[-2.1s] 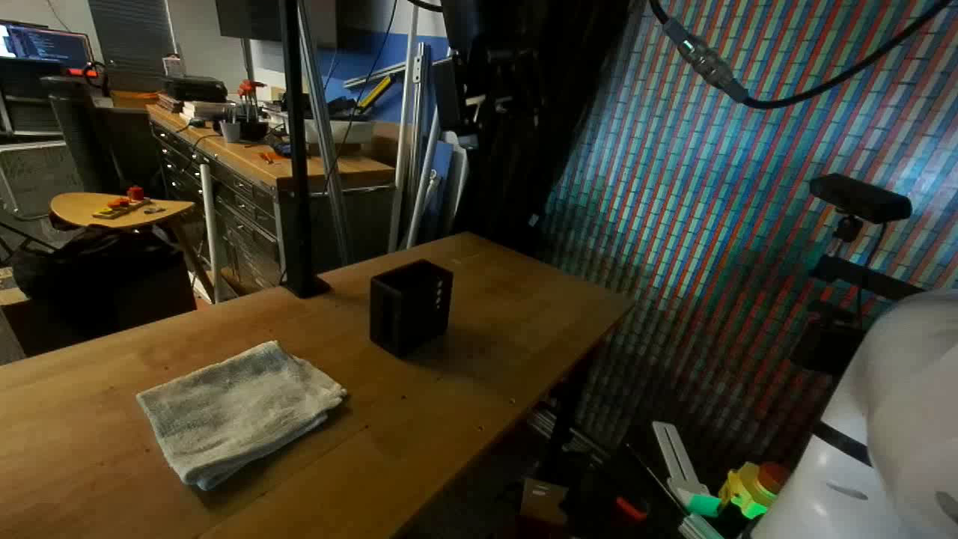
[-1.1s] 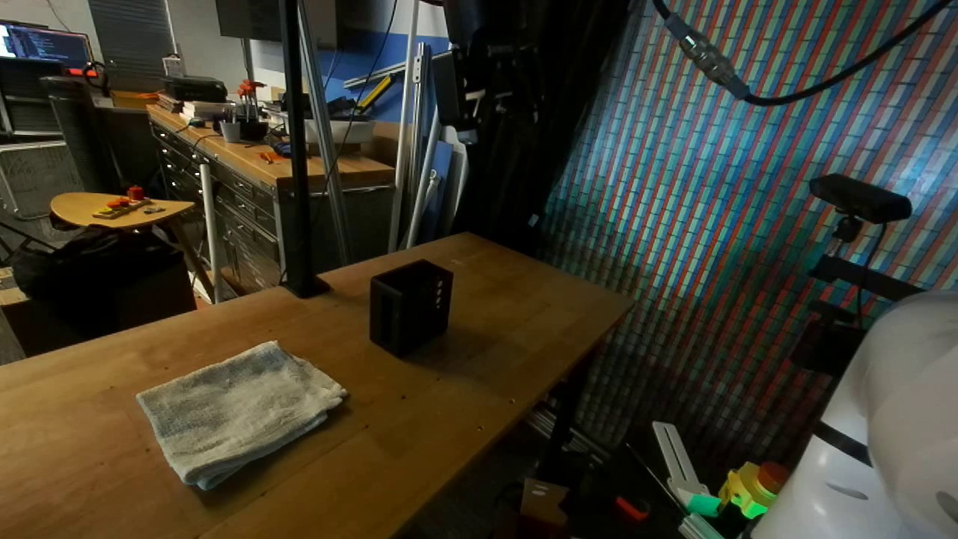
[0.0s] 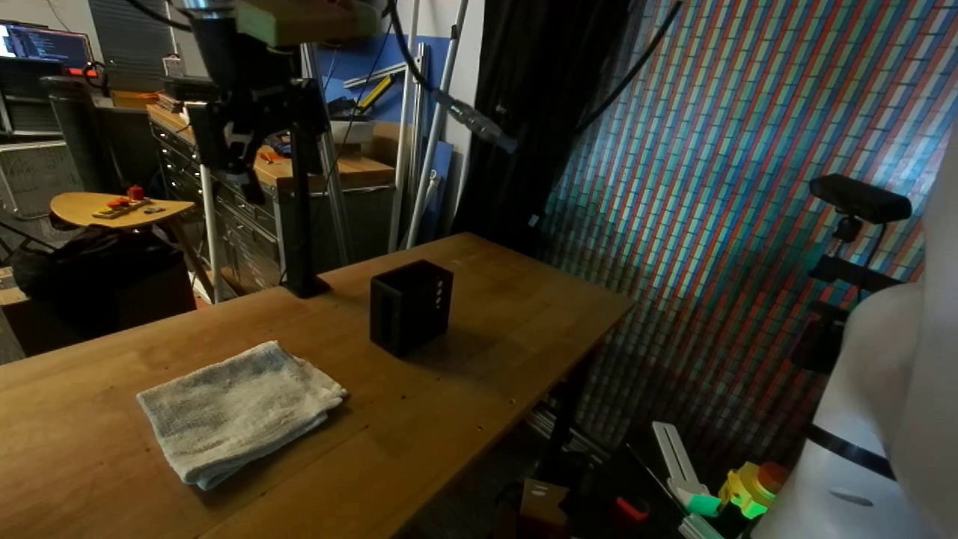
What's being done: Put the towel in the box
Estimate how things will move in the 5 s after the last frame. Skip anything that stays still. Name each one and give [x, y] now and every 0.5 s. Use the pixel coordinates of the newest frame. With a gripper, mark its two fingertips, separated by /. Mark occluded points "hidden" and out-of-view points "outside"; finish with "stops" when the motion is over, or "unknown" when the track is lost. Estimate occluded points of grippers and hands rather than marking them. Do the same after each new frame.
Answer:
light grey towel: [239, 410] [239, 410] [239, 410] [239, 410] [239, 410] [239, 410] [241, 411] [255, 406] [288, 363] [328, 306] [368, 249]
gripper: [315, 172]/[262, 200] [229, 206]/[172, 242] [210, 258]/[161, 299] [230, 308]/[194, 352] [240, 360]/[209, 405] [251, 393]/[223, 439] [251, 399]/[227, 438] [249, 410]/[241, 424] [298, 368]/[293, 374] [324, 269]/[318, 273] [368, 230]/[363, 235]

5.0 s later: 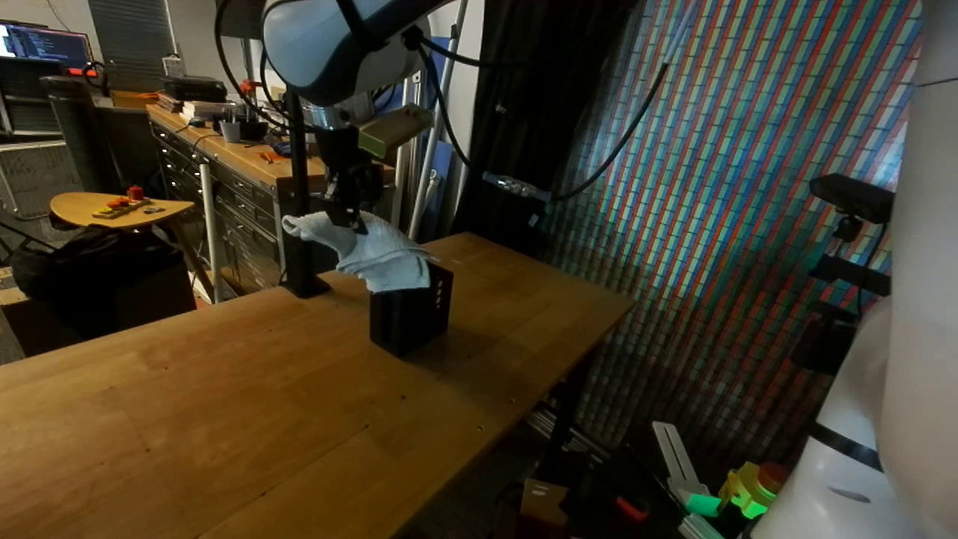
light grey towel: [368, 249] [391, 256] [400, 276] [402, 286] [401, 288] [390, 290] [380, 290] [380, 289] [380, 290] [381, 291] [386, 299]
gripper: [368, 230]/[363, 235] [397, 235]/[393, 239] [411, 260]/[406, 265] [415, 283]/[410, 288] [411, 289]/[406, 292] [407, 276]/[390, 288] [396, 255]/[374, 273] [395, 246]/[390, 250] [393, 246]/[392, 247] [391, 269]/[390, 270] [391, 294]/[390, 295]

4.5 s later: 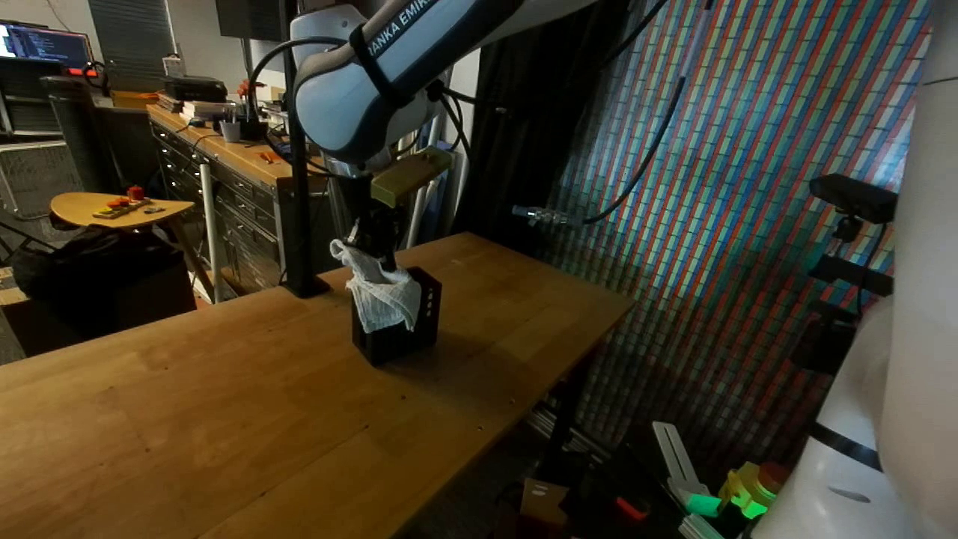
light grey towel: [380, 290] [386, 299] [381, 309] [361, 321] [350, 335] [354, 343] [358, 344] [357, 339] stops
black perforated box: [395, 314] [394, 316] [385, 322] [364, 334] [353, 351] [358, 364] [364, 370] stops
gripper: [391, 267]/[390, 268] [391, 293]/[390, 294] [380, 315]/[379, 316] [349, 339]/[348, 340] [344, 352]/[343, 353] [357, 352]/[355, 353] [364, 338]/[362, 339] [367, 286]/[366, 287] [354, 217]/[353, 218] [330, 246]/[328, 248] [319, 278]/[318, 280]

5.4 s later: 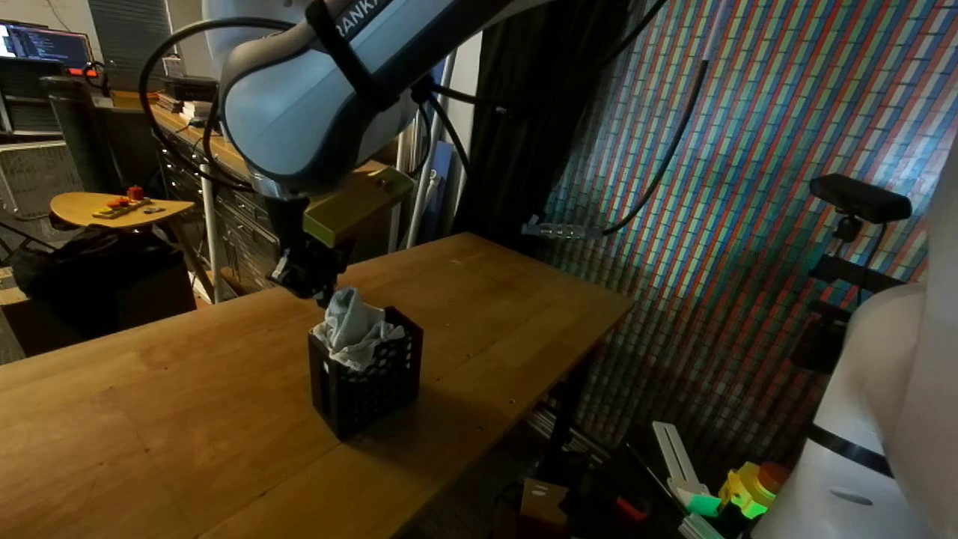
light grey towel: [356, 337] [358, 341] [358, 345] [359, 354] [356, 376] [347, 388] stops
black perforated box: [365, 371] [365, 371] [365, 371] [365, 372] [359, 377] [350, 382] stops
gripper: [329, 303]/[327, 304] [346, 311]/[345, 312] [356, 321]/[355, 322] [362, 335]/[361, 336] [362, 374]/[361, 375] [352, 387]/[350, 388] [347, 386]/[345, 387] [352, 335]/[350, 336] [337, 308]/[336, 309] [325, 327]/[323, 328] [332, 348]/[330, 349]

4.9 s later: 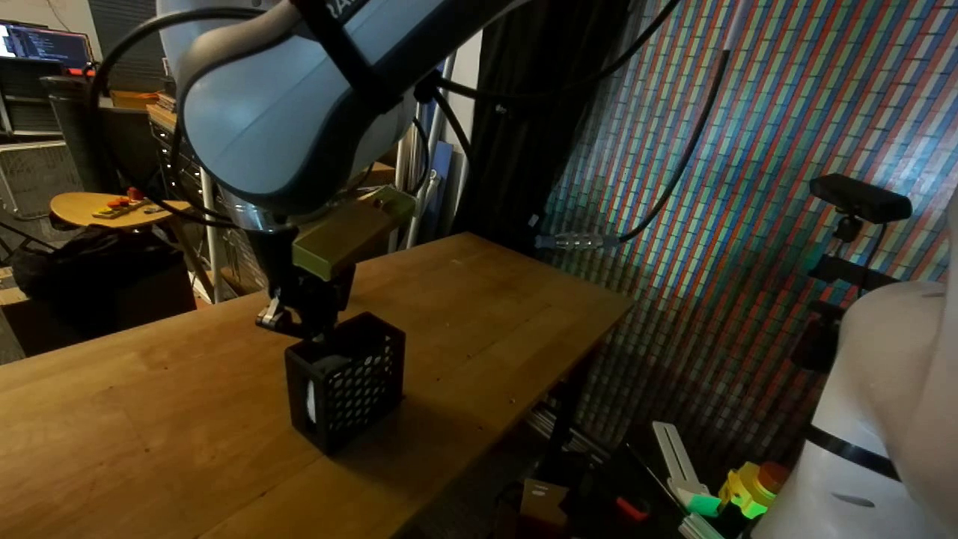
light grey towel: [343, 388] [343, 388] [343, 388] [343, 391] [342, 389] [355, 381] [371, 372] [388, 363] [401, 358] stops
black perforated box: [346, 382] [346, 382] [346, 382] [346, 385] [343, 383] [357, 375] [374, 366] [390, 357] [403, 353] stops
gripper: [330, 345]/[329, 347] [339, 365]/[338, 367] [339, 373]/[338, 374] [333, 378]/[331, 380] [323, 384]/[321, 386] [335, 373]/[333, 374] [354, 359]/[353, 361] [372, 349]/[371, 350] [389, 342]/[388, 343] [399, 329]/[393, 334] [403, 324]/[392, 334]

